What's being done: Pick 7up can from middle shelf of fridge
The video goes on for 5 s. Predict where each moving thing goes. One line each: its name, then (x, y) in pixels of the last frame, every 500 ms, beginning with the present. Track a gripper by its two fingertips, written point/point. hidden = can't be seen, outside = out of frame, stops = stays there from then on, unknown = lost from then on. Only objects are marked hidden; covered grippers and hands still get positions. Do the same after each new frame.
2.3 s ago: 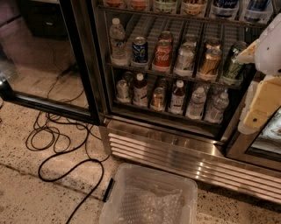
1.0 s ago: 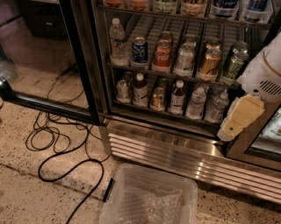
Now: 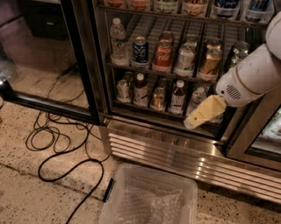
robot gripper with yellow fingers: (187, 126)/(215, 91) (181, 120)/(212, 91) (171, 117)/(203, 92) (161, 114)/(192, 92) (155, 106)/(186, 89) (154, 105)/(186, 88) (153, 105)/(184, 92) (159, 100)/(189, 90) (158, 92)/(188, 86) (158, 89)/(188, 84) (159, 85)/(189, 82)

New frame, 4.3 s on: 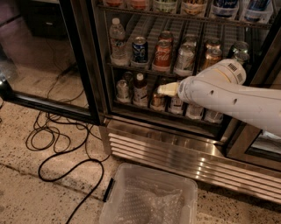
robot gripper with yellow fingers: (158, 91)/(188, 84) (159, 86)/(189, 82) (161, 81)/(190, 80) (164, 76)/(192, 78) (167, 71)/(194, 75) (164, 74)/(193, 78) (164, 75)/(193, 78) (165, 73)/(194, 77) (169, 70)/(197, 75) (171, 67)/(199, 72) (172, 63)/(199, 68)

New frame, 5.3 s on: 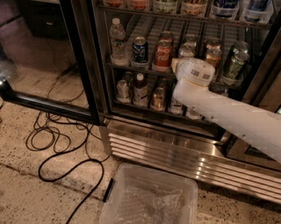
silver 7up can: (185, 59) (185, 59) (186, 59) (187, 58) (187, 57) (187, 57) (187, 57) (187, 57) (188, 56) stops
robot gripper with yellow fingers: (173, 61)/(200, 66) (174, 59)/(200, 64) (174, 57)/(200, 62) (175, 55)/(200, 60) (176, 54)/(200, 59) (177, 54)/(198, 59) (178, 55)/(196, 59) (179, 54)/(196, 59) (179, 53)/(197, 58) stops

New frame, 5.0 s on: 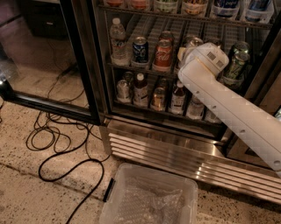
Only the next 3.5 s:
silver 7up can: (190, 55) (192, 58) (192, 65) (192, 73) (191, 81) (185, 104) (180, 121) (175, 129)
robot gripper with yellow fingers: (180, 52)/(199, 57) (182, 54)/(201, 59) (182, 59)/(202, 66) (182, 67)/(202, 74) (181, 75)/(202, 82) (174, 97)/(195, 106) (169, 112)/(191, 123) (163, 120)/(186, 133)

